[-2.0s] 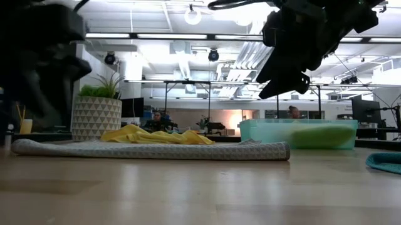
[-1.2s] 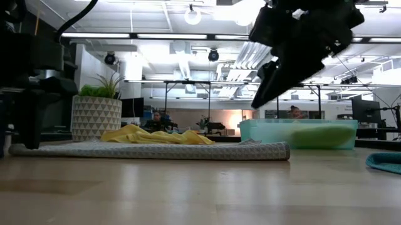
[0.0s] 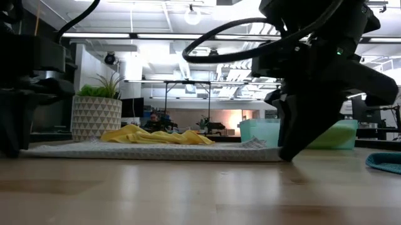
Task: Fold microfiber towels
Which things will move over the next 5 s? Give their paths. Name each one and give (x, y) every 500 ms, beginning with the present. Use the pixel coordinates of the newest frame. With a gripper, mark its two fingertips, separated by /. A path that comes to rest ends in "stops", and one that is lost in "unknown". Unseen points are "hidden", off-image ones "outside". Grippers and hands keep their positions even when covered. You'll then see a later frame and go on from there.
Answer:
gray waffle towel: (154, 151) (154, 142) (169, 130) (174, 137) (175, 141) (175, 142) (175, 144) (174, 147) stops
robot's left gripper: (22, 142)/(18, 142) outside (66, 78)/(66, 78) (85, 106)/(85, 106) (87, 119)/(87, 119) (96, 117)/(96, 117) (95, 116)/(95, 117) (89, 112)/(88, 115) (81, 93)/(71, 89) (64, 122)/(65, 116) (56, 119)/(57, 117)
robot's right gripper: (285, 159)/(283, 158) (297, 131)/(297, 131) (284, 107)/(284, 107) (274, 117)/(274, 117) (271, 117)/(271, 117) (269, 116)/(269, 116) (267, 115)/(268, 116) (268, 118)/(274, 120) (317, 131)/(316, 137) (288, 124)/(302, 138) (279, 118)/(292, 133)

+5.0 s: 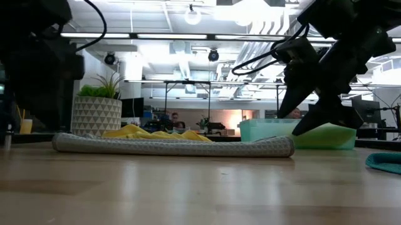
gray waffle towel: (174, 147) (174, 147) (174, 147) (173, 147) (179, 147) (231, 146) (275, 142) (268, 135) (246, 135) (234, 139) (231, 141)
robot's left gripper: (56, 119)/(57, 117) (62, 134)/(62, 134) (59, 140)/(59, 140) (64, 139)/(64, 139) (76, 135)/(76, 135) (99, 137)/(99, 137) (141, 134)/(141, 134) (164, 141)/(164, 141) stops
robot's right gripper: (279, 118)/(292, 133) (279, 121)/(294, 137) (268, 143)/(286, 158) (262, 144)/(280, 160) (272, 154)/(276, 158) (317, 139)/(317, 140) (347, 117)/(347, 117) (301, 92)/(301, 92) (236, 98)/(236, 98) (221, 120)/(221, 120) (203, 91)/(210, 105)

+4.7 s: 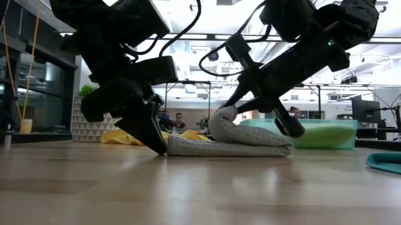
gray waffle towel: (232, 139) (230, 142) (229, 143) (226, 143) (223, 142) (236, 132) (268, 108) (277, 103) (271, 112) (267, 116) (263, 120)
robot's left gripper: (164, 141)/(164, 141) (165, 140)/(165, 140) (153, 90)/(153, 90) (145, 88)/(145, 88) (145, 89)/(145, 89) (151, 31)/(151, 31) (147, 14)/(147, 14) (147, 14)/(147, 14) (146, 16)/(146, 16) stops
robot's right gripper: (218, 116)/(218, 117) (197, 73)/(206, 97) (258, 85)/(273, 103) (265, 134)/(284, 149) (247, 141)/(266, 158) (265, 126)/(266, 127) (295, 64)/(295, 64) (275, 81)/(275, 81) (264, 87)/(264, 87) (264, 102)/(264, 102) (261, 111)/(261, 111)

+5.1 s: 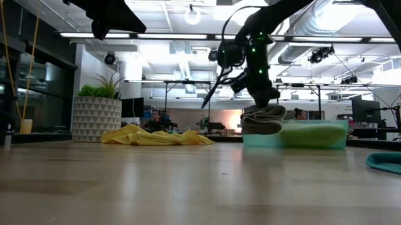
gray waffle towel: (263, 120) (259, 121) (262, 126) (260, 132) stops
robot's right gripper: (262, 113)/(262, 113) (262, 113)/(262, 113) (268, 113)/(268, 113) (265, 125)/(265, 125) (268, 127)/(269, 125) (266, 113)/(269, 108) (284, 125)/(287, 124) (277, 129)/(277, 129) (274, 114)/(274, 114) (258, 45)/(258, 45) (263, 20)/(263, 20)

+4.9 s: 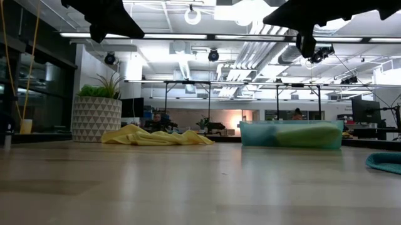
teal microfiber towel: (387, 162) (387, 162) (387, 162) (387, 162) (387, 162) (342, 149) (243, 126) (194, 117) (204, 121) (204, 122) (216, 96)
robot's left gripper: (143, 24)/(143, 24) (145, 10)/(145, 7) (145, 15)/(144, 3) (144, 17)/(143, 6) (144, 18)/(143, 6) (144, 18)/(143, 7) (143, 20)/(142, 10) (143, 46)/(144, 38) (143, 127)/(142, 125) (140, 135)/(140, 135) (147, 28)/(147, 28)
robot's right gripper: (262, 21)/(262, 21) (284, 23)/(284, 26) outside outside outside (254, 112)/(254, 112) (188, 32)/(188, 32) (222, 55)/(222, 55) (222, 61)/(222, 61) (225, 61)/(225, 61) (293, 60)/(293, 60)

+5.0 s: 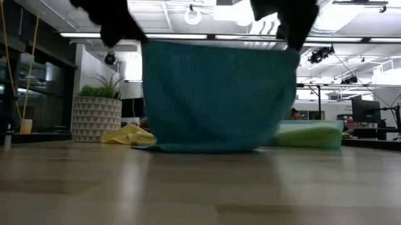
teal microfiber towel: (216, 96) (213, 87) (208, 83) (205, 105) (210, 121) (218, 133) (224, 141) (226, 142) (225, 143) stops
robot's left gripper: (147, 28)/(147, 28) (158, 15)/(158, 15) (143, 15)/(143, 15) (92, 55)/(92, 55) (87, 71)/(87, 71) (128, 91)/(128, 91) (132, 110)/(132, 110) (137, 118)/(137, 118) (141, 119)/(141, 119) stops
robot's right gripper: (293, 60)/(293, 60) (278, 48)/(278, 48) (272, 33)/(272, 33) (305, 74)/(305, 74) (328, 94)/(327, 94) (303, 130)/(303, 130) (293, 118)/(293, 118) (281, 121)/(281, 121) (281, 129)/(281, 129) (279, 129)/(280, 129) (274, 128)/(286, 126)

